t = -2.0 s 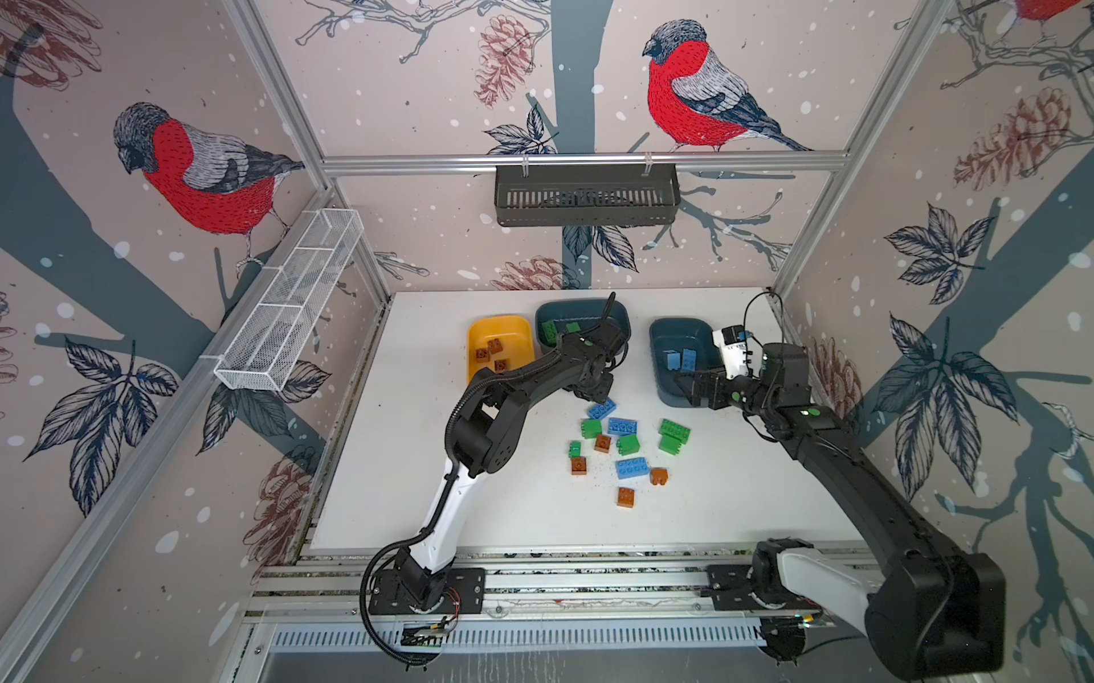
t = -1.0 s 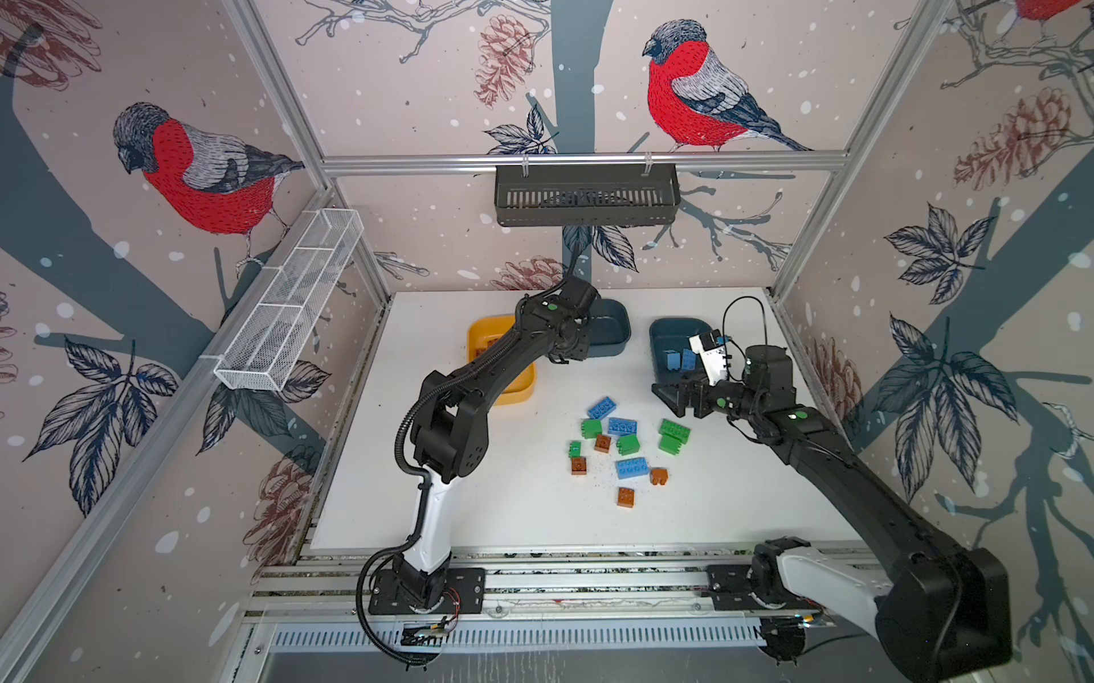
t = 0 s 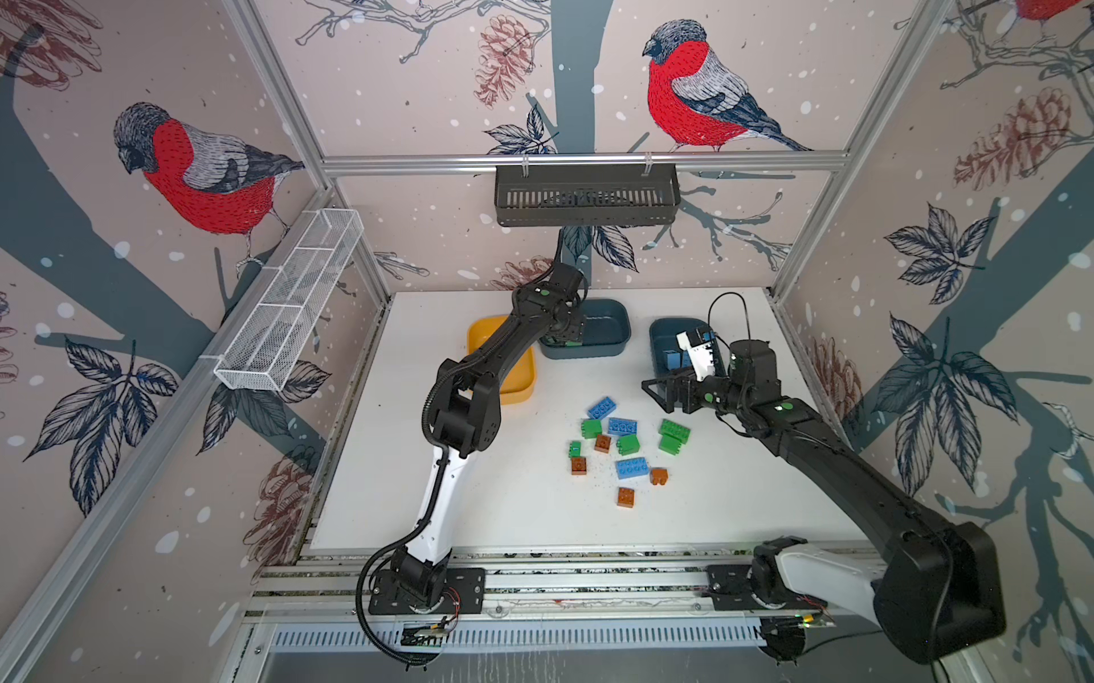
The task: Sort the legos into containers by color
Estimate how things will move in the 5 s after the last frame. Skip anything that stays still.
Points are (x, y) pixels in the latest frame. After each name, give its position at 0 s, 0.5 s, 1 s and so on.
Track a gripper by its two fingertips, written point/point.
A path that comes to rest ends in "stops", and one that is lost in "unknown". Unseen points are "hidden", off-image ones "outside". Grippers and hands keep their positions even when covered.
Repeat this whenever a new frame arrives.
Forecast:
small green lego brick: (574, 449) (574, 449) hidden hidden hidden hidden hidden hidden hidden (556, 341) (556, 341)
robot's left gripper: (550, 329)/(578, 333) (555, 394)/(587, 400) (560, 449)/(590, 453) (567, 450)/(581, 453) (570, 417)/(580, 418) (567, 336)/(576, 336) (566, 332)/(574, 332) (556, 328)/(582, 329) (558, 401)/(588, 407) (553, 453)/(584, 444) (562, 470)/(587, 460)
robot's right gripper: (643, 385)/(671, 373) (645, 390)/(672, 378) (646, 406)/(674, 393) (647, 409)/(674, 396) (646, 403)/(674, 390) (645, 379)/(672, 369) (647, 374)/(675, 364) (648, 375)/(676, 366) (649, 387)/(677, 377) (650, 402)/(676, 392) (649, 412)/(675, 401)

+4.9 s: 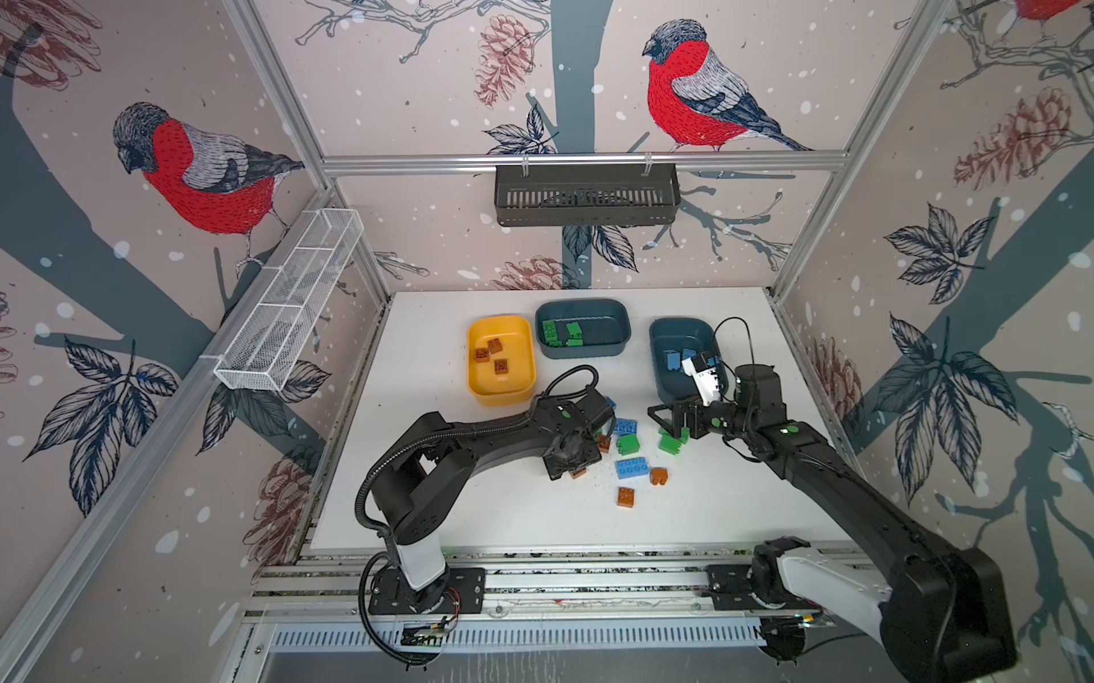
square orange lego brick: (576, 466) hidden hidden hidden (489, 371) hidden hidden (487, 372) (487, 372) (487, 372) hidden
square green lego brick: hidden hidden (590, 429) (590, 429) (590, 429) (590, 429) (590, 429) hidden hidden hidden (568, 331)
robot's left gripper: (562, 469)/(588, 458) (568, 471)/(577, 467) (542, 399)/(556, 396) (482, 365)/(494, 365) (470, 361)/(501, 361) (471, 363)/(512, 362) (473, 389)/(510, 385) (470, 399)/(505, 394) (470, 400)/(505, 394) (474, 392)/(508, 386) (487, 383)/(517, 374)
robot's right gripper: (649, 411)/(675, 401) (650, 414)/(676, 403) (646, 406)/(670, 395) (628, 400)/(650, 387) (616, 405)/(640, 391) (601, 424)/(624, 403) (586, 449)/(594, 419) (580, 442)/(583, 419) (589, 444)/(590, 432) (577, 400)/(581, 388) (559, 333)/(566, 324)

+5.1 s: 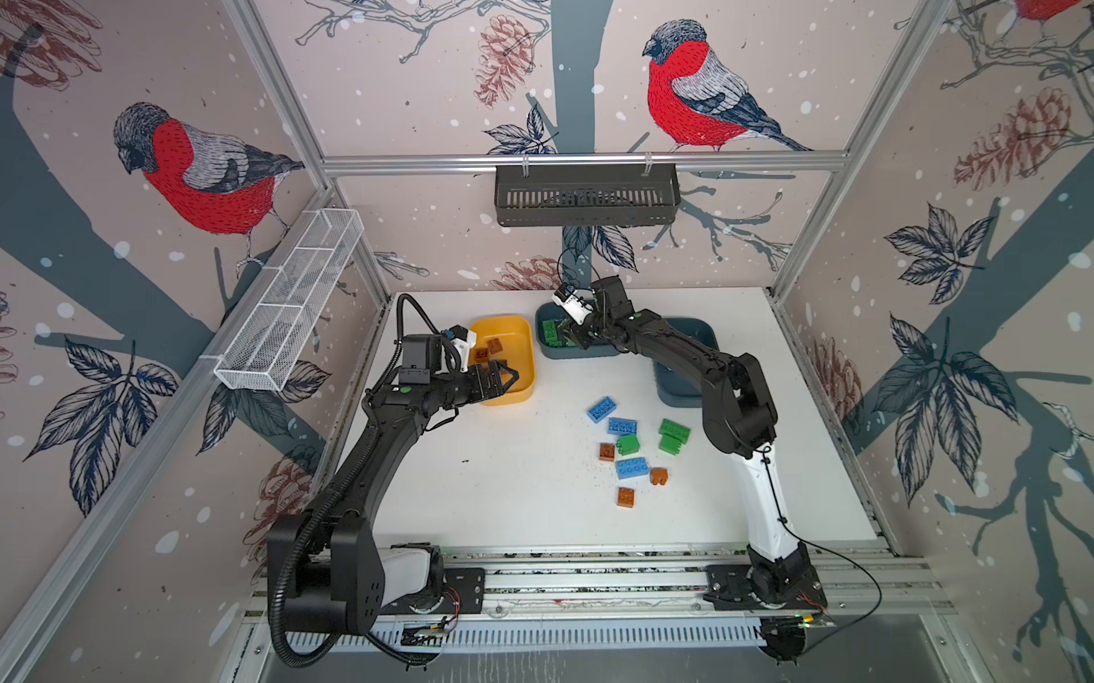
long blue lego brick: (602, 408) (602, 408) (602, 408) (602, 408) hidden hidden hidden hidden hidden hidden (660, 345)
robot's right gripper: (559, 329)/(566, 321) (552, 325)/(569, 311) (577, 363)/(598, 347) (584, 389)/(614, 390) (581, 404)/(608, 416) (580, 405)/(603, 416) (591, 401)/(606, 406) (609, 379)/(622, 382) (674, 342)/(687, 344) (659, 338)/(670, 339) (653, 332)/(674, 337)

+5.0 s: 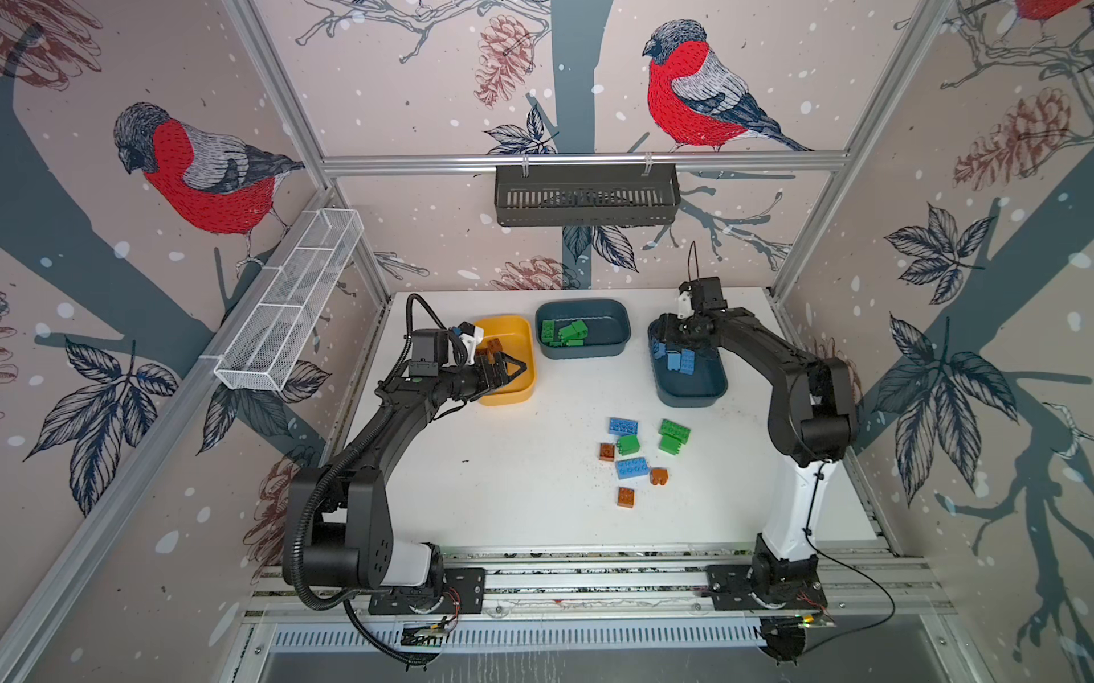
robot's right gripper: (653, 332)/(674, 337) (638, 374)/(667, 379) (611, 420)/(634, 405) (611, 436)/(624, 415) (621, 429)/(629, 416) (628, 403)/(636, 394) (671, 351)/(682, 345) (680, 344)/(689, 337) (671, 345)/(687, 329) (641, 358)/(664, 340) (603, 444)/(615, 415)

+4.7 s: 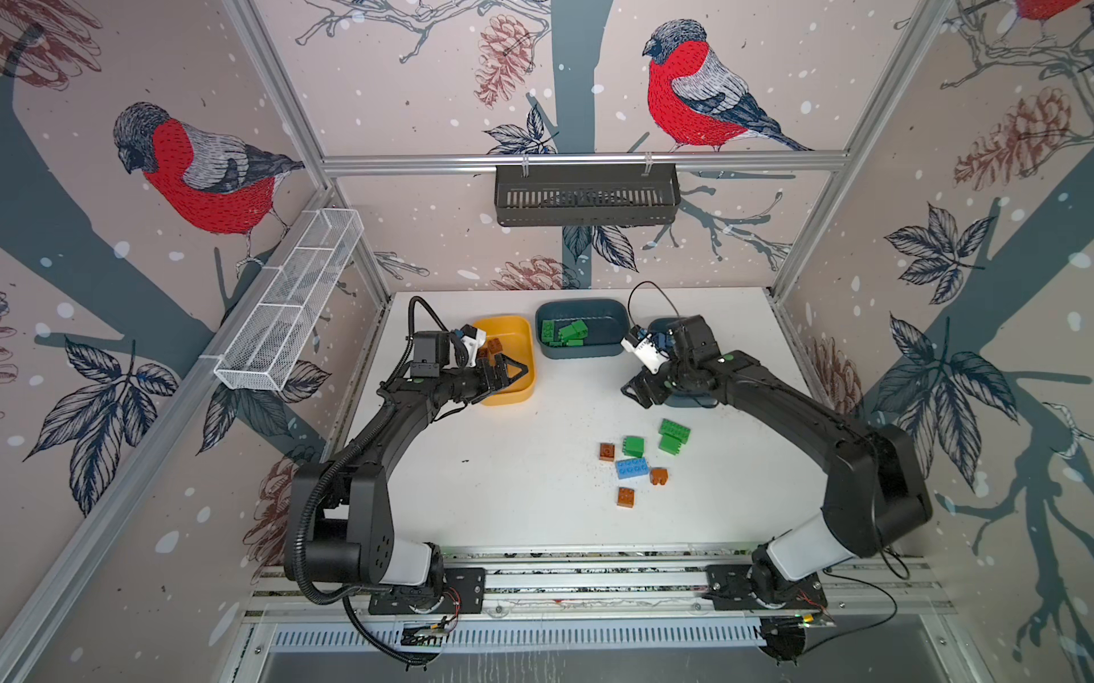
square orange lego brick: (607, 451) (607, 451) (607, 451) (599, 437) (551, 397) (512, 373) (497, 382) (486, 387) stops
robot's left gripper: (503, 382)/(526, 370) (502, 381)/(526, 369) (501, 384)/(525, 373) (497, 386)/(521, 374) (474, 385)/(501, 372) (453, 388)/(484, 374) (455, 393)/(486, 378) (461, 397)/(490, 382) (469, 395)/(495, 380) stops
robot's right gripper: (623, 392)/(643, 372) (598, 466)/(605, 435) (603, 467)/(608, 439) (602, 455)/(605, 442) (539, 396)/(543, 385) (506, 368)/(512, 358) (492, 385)/(500, 370) (530, 382)/(545, 360) (607, 423)/(622, 400) (631, 453)/(640, 427) (631, 447)/(635, 437)

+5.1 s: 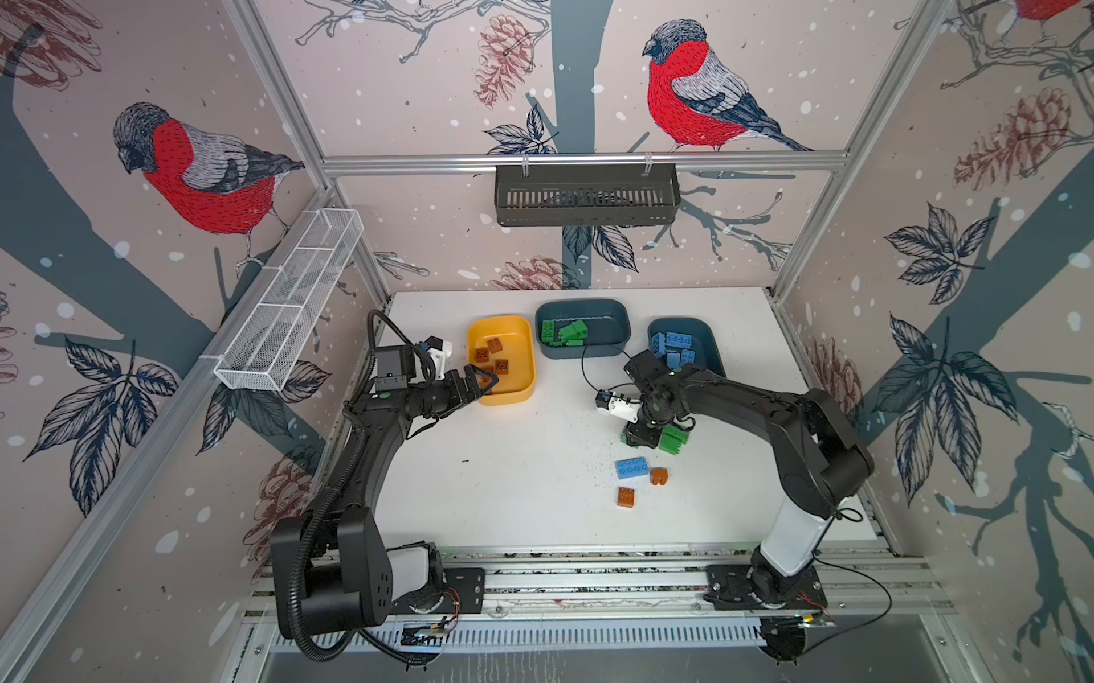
square green lego brick: (631, 437) (595, 343) (603, 319) stops
long blue lego brick: (632, 468) (632, 468) (632, 468) (632, 468) (632, 468) (632, 468) (632, 468) (632, 452) (660, 396) (675, 368) hidden
robot's left gripper: (472, 394)/(497, 379) (473, 386)/(497, 371) (473, 373)/(496, 357) (473, 363)/(494, 346) (471, 376)/(496, 361) (472, 390)/(497, 376) stops
robot's right gripper: (629, 442)/(633, 431) (590, 350)/(597, 341) (590, 321)/(598, 314) (587, 323)/(606, 307) (597, 388)/(617, 370) (628, 458)/(638, 425) (633, 480)/(637, 446) (629, 472)/(631, 460) (661, 389)/(667, 378) (673, 379)/(680, 370) (662, 370)/(682, 353)

